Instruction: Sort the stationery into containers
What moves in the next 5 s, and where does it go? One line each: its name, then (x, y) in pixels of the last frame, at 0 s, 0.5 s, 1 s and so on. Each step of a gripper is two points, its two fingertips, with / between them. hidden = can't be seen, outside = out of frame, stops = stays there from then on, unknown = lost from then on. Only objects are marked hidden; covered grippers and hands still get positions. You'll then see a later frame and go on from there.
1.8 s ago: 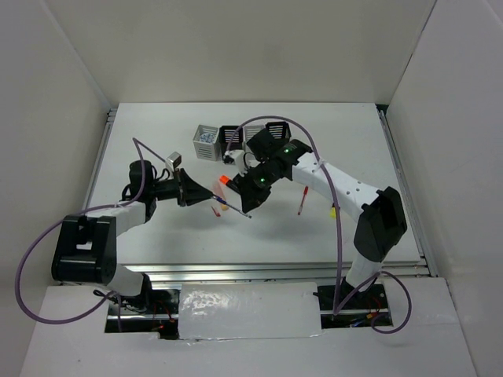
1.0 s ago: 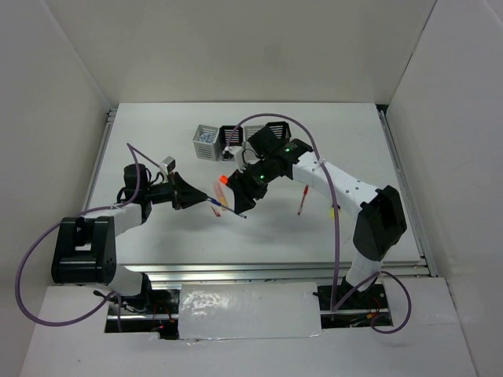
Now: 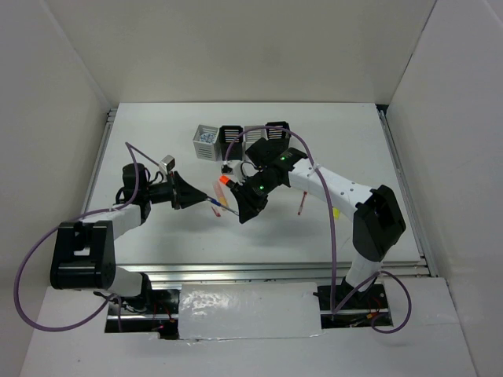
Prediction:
blue pen: (226, 207) (226, 210) (228, 210) (229, 210) (228, 208) (228, 207) (227, 206) (225, 205) (224, 199) (221, 190) (216, 160)
robot's left gripper: (206, 197)/(206, 195) (209, 198)/(209, 197) (211, 199)/(212, 198) (213, 198)/(213, 197) (213, 196)/(213, 194) (213, 195)/(213, 193) (213, 193)/(213, 192) (212, 192)/(213, 191) (209, 184)/(209, 183) (207, 172)/(207, 171) (205, 153)/(205, 153)
robot's right gripper: (240, 222)/(242, 219) (242, 222)/(242, 222) (244, 224)/(244, 224) (244, 224)/(244, 224) (243, 223)/(243, 223) (243, 222)/(243, 222) (241, 220)/(241, 220) (240, 220)/(240, 220) (237, 214)/(238, 213) (230, 207)/(235, 201) (242, 195)/(254, 182)

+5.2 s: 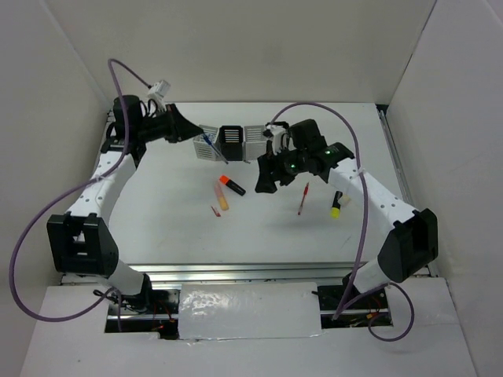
blue pen: (215, 148) (224, 127) (228, 130) (234, 140) (235, 144) stops
robot's left gripper: (202, 130)/(204, 130) (216, 105)/(219, 106) (222, 109)/(225, 109) (223, 116)/(232, 118) (200, 169)/(204, 174) (210, 200)/(206, 207) (220, 208)/(216, 213) (221, 214)/(216, 219) (221, 212)/(216, 216) (225, 215)/(223, 217) (242, 142)/(243, 144)
robot's right gripper: (256, 189)/(270, 179) (275, 181)/(290, 174) (283, 177)/(297, 173) (297, 174)/(310, 173) (289, 181)/(302, 179) (287, 182)/(300, 180) (289, 180)/(303, 179) (294, 178)/(307, 177) (294, 178)/(307, 177) (298, 176)/(311, 175) (299, 163)/(308, 160)

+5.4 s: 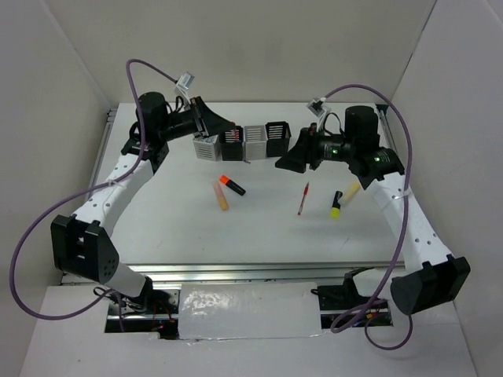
red pen cap: (234, 131) (245, 139) (252, 145) (252, 156) (249, 173) (246, 185) (244, 195) (241, 201) (240, 202) (236, 198) (229, 188)
robot's left gripper: (234, 125)/(235, 125) (248, 135)/(249, 134) (253, 140)/(254, 139) (248, 139)/(251, 137) (223, 137)/(224, 138) (233, 175)/(231, 182) (237, 196)/(234, 203) (239, 194)/(236, 202) (241, 197)/(238, 204) (240, 200)/(239, 202) (228, 185)/(228, 187)
robot's right gripper: (276, 162)/(284, 158) (250, 159)/(256, 157) (250, 154)/(252, 153) (251, 155)/(251, 155) (254, 177)/(254, 177) (247, 203)/(247, 203) (247, 208)/(247, 208) (244, 213)/(244, 213) (244, 213)/(244, 213) (242, 213)/(242, 213) (274, 170)/(278, 166)

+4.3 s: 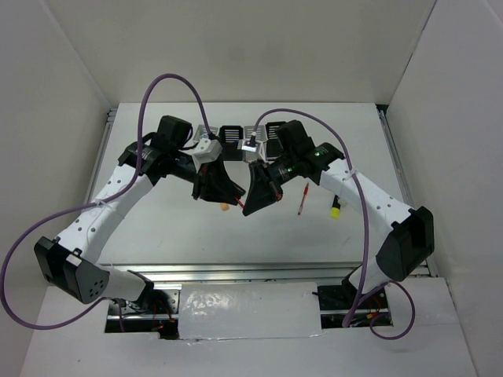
red pen cap: (239, 202) (233, 193) (213, 172) (193, 155) (194, 156) (201, 164) (210, 176) (217, 189) (219, 198) (221, 201) (222, 201)
red pen: (303, 199) (303, 199) (303, 199) (303, 199) (305, 199) (290, 204) (269, 211) (253, 215) (251, 217) (248, 220) (246, 219)
robot's left gripper: (241, 198)/(239, 202) (240, 198)/(239, 200) (203, 156)/(205, 156) (185, 152)/(187, 152) (186, 153)/(187, 153) (191, 159)/(193, 159) (197, 165)/(198, 165) (212, 186)/(213, 186) (215, 197)/(215, 196) stops
robot's right gripper: (242, 213)/(242, 213) (250, 198)/(249, 192) (293, 178)/(297, 177) (299, 190)/(304, 190) (304, 198)/(309, 198) (303, 198)/(304, 198) (273, 188)/(273, 187) (252, 215)/(252, 215) (249, 220)/(250, 219) (246, 220)/(246, 219) (243, 219)/(244, 218)

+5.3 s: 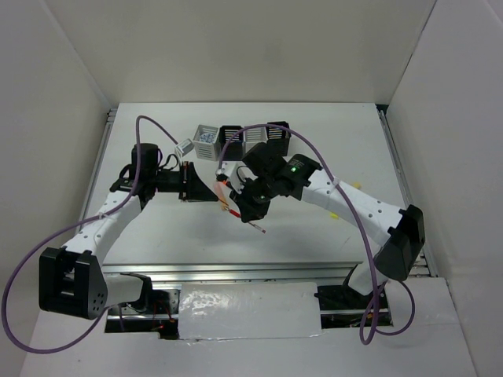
red pen cap: (222, 202) (224, 203) (224, 203) (224, 202) (225, 202) (226, 203) (226, 204) (224, 203) (217, 201) (207, 199) (207, 200)
red pen: (245, 220) (245, 219) (245, 218) (245, 217) (244, 215) (244, 214) (243, 214) (243, 215) (247, 223) (257, 240) (257, 240)
robot's left gripper: (218, 198)/(218, 198) (219, 199)/(220, 199) (220, 198)/(220, 197) (219, 198)/(220, 198) (221, 198)/(221, 197) (222, 200)/(223, 199) (221, 201)/(221, 200) (219, 198)/(219, 197) (215, 202)/(215, 200) (203, 197)/(203, 196) (201, 198)/(201, 197)
robot's right gripper: (243, 220)/(243, 219) (243, 219)/(243, 219) (243, 219)/(243, 218) (244, 216)/(244, 216) (240, 214)/(240, 213) (241, 214)/(241, 213) (240, 212)/(240, 211) (238, 207)/(238, 206) (226, 201)/(232, 194) (265, 224)/(271, 216) (264, 238)/(269, 229)

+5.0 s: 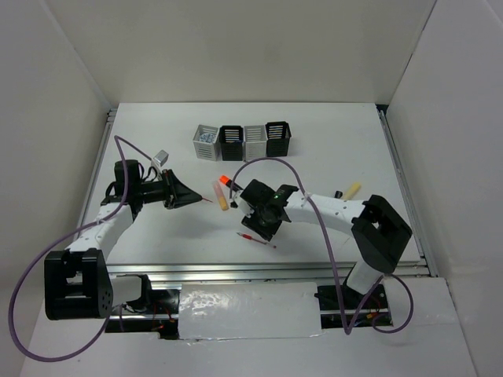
red pen cap: (207, 200) (207, 199) (207, 199) (206, 201) (212, 204) (210, 202) (212, 204) (212, 204) (216, 209) (218, 213) (219, 214)
red pen: (257, 240) (257, 240) (257, 240) (248, 233) (230, 216) (232, 220) (233, 220) stops
robot's left gripper: (201, 198)/(201, 197) (201, 197)/(201, 196) (201, 196)/(201, 195) (198, 199)/(199, 197) (208, 202)/(208, 201) (205, 200)/(205, 199) (207, 202)/(208, 201) (207, 202)/(208, 200) (212, 207)/(213, 206) (215, 210)/(215, 209) (215, 211)/(215, 210)
robot's right gripper: (264, 238)/(269, 229) (258, 242)/(263, 235) (261, 245)/(263, 241) (254, 236)/(254, 236) (235, 221)/(235, 221) (238, 224)/(238, 224) stops

